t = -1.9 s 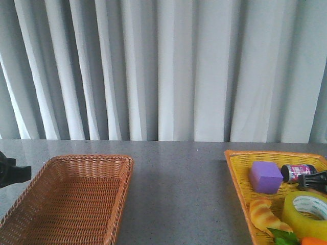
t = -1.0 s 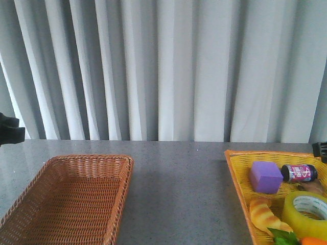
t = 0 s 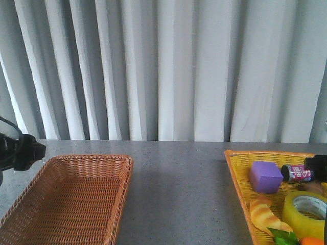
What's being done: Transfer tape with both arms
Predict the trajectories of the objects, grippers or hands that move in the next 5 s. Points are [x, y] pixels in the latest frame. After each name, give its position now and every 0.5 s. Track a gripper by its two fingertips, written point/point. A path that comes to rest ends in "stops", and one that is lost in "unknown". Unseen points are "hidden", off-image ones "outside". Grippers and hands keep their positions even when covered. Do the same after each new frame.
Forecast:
yellow tape roll: [308, 216] [308, 216] [305, 213] [302, 175] [231, 194] [189, 210] [189, 215] stops
robot's left gripper: [11, 152]/[39, 153] [11, 152]/[39, 153] [11, 152]/[39, 153] [11, 152]/[39, 152] [11, 152]/[39, 153] [11, 155]/[39, 156] [21, 155]/[48, 157] [49, 143]/[74, 145] [111, 145]/[134, 151] [170, 170]/[190, 178] [168, 198]/[187, 205]
robot's right gripper: [323, 180]/outside [318, 207]/outside [323, 217]/outside [318, 176]/outside [217, 167]/[225, 165] [200, 207]/[208, 205] [194, 193]/[214, 186] [264, 98]/[277, 97] [325, 145]/[325, 145] [325, 160]/[325, 160] [325, 160]/[325, 160]

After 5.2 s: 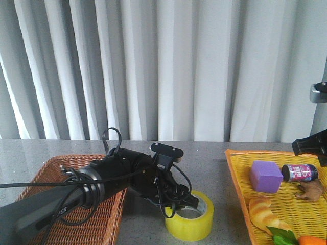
yellow tape roll: [189, 215] [178, 199] [167, 183] [156, 168] [121, 183] [86, 197] [74, 203] stops
robot's left gripper: [170, 198]/[185, 204] [174, 195]/[180, 197] [174, 177]/[180, 180] [139, 149]/[145, 151] [71, 134]/[77, 135] [62, 180]/[69, 181] [65, 176]/[86, 176] [56, 129]/[64, 130] [23, 85]/[23, 85] [21, 85]/[21, 85] outside

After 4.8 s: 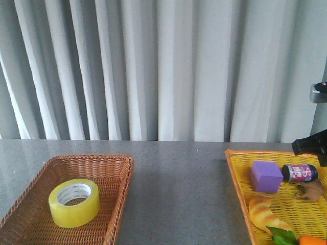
robot's right gripper: [325, 160]/[325, 160] [325, 160]/[325, 160] [325, 160]/[325, 160] [325, 160]/[325, 160] [325, 160]/[325, 160] [325, 160]/[325, 160] [325, 160]/[325, 160] [325, 160]/[325, 160] outside outside outside

